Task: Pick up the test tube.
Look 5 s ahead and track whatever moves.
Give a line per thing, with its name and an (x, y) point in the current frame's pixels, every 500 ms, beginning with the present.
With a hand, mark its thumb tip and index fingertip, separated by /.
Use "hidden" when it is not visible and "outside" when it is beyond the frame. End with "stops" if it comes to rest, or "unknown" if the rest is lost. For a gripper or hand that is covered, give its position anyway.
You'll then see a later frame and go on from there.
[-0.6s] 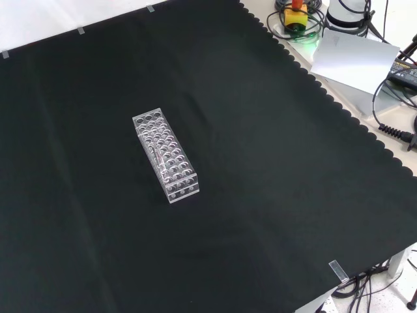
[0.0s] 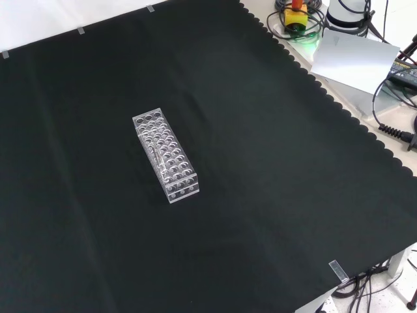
white five-fingered robot hand: outside outside outside (199, 25)/(145, 18) (194, 62)/(138, 60) (188, 89)/(135, 90) (182, 111)/(134, 114) (176, 133)/(132, 138) (170, 141)/(138, 141) (166, 145)/(145, 139) (167, 148)/(150, 141)

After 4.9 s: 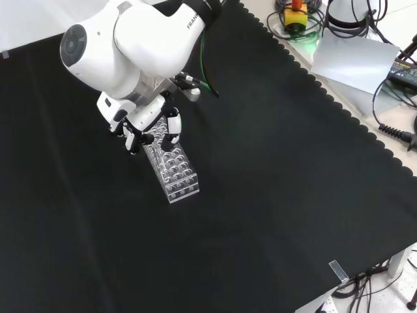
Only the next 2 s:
clear glass test tube: (159, 164) (162, 164) (165, 164) (164, 161) (157, 152)
white five-fingered robot hand: (167, 147)/(149, 140) (169, 151)/(152, 147) (170, 155)/(156, 154) (168, 154)/(156, 151) (161, 146)/(152, 134)

